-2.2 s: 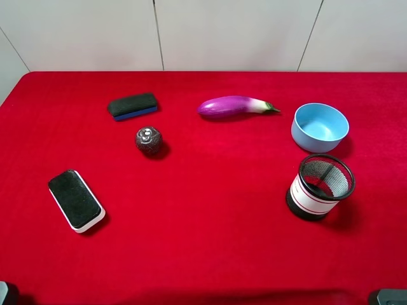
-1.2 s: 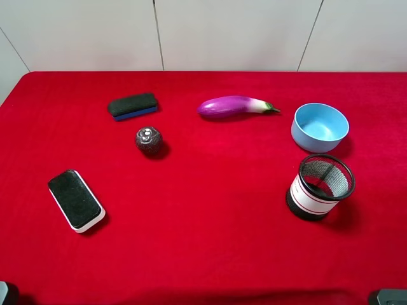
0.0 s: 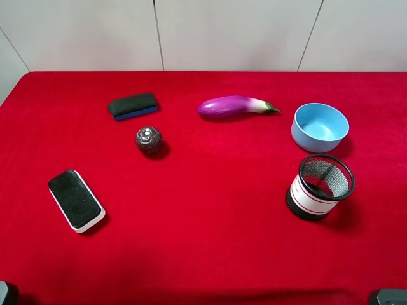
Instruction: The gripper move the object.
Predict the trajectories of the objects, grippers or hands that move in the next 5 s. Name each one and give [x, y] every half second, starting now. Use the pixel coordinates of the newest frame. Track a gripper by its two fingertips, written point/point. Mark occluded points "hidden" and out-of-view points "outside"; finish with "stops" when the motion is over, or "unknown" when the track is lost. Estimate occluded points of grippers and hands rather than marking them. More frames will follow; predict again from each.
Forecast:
black robot gripper: outside outside [58, 39]/[13, 34] [92, 66]/[53, 58] [122, 89]/[91, 77] [128, 95]/[105, 81] [129, 99]/[111, 84] [130, 101]/[114, 85] [127, 102]/[114, 86] [129, 106]/[117, 90] [137, 114]/[125, 96]

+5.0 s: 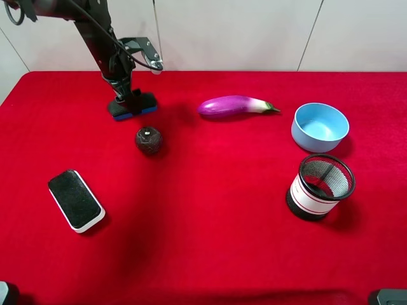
black and blue board eraser: [133, 107] [133, 107] [133, 107] [134, 107] [132, 92] [131, 74] [153, 79] [184, 95] [215, 116] [242, 143] [251, 162]
black robot gripper: [137, 114]/[125, 96] [141, 121]/[128, 99] [140, 118]/[129, 99] [139, 115]/[130, 100] [140, 101]/[129, 85] [140, 83]/[129, 68] [164, 87]/[149, 72] [197, 103]/[180, 86] [230, 125]/[210, 107] [258, 151]/[236, 133] [267, 169]/[244, 151]

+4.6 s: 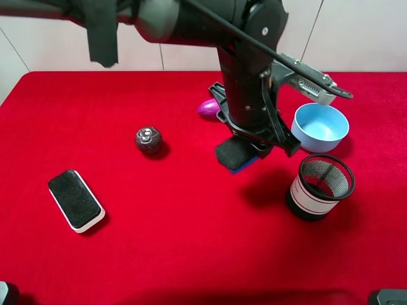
black and blue board eraser: [245, 149] [253, 167] [258, 183] [259, 184] [258, 187] stops
black robot gripper: [262, 156]/[240, 138] [268, 174]/[246, 156] [273, 188]/[251, 172] [273, 189]/[251, 172] [276, 191]/[246, 172] [277, 191]/[241, 170] [279, 186]/[234, 163] [271, 164]/[215, 133] [245, 122]/[185, 82] [219, 80]/[154, 31] [124, 71]/[55, 32]

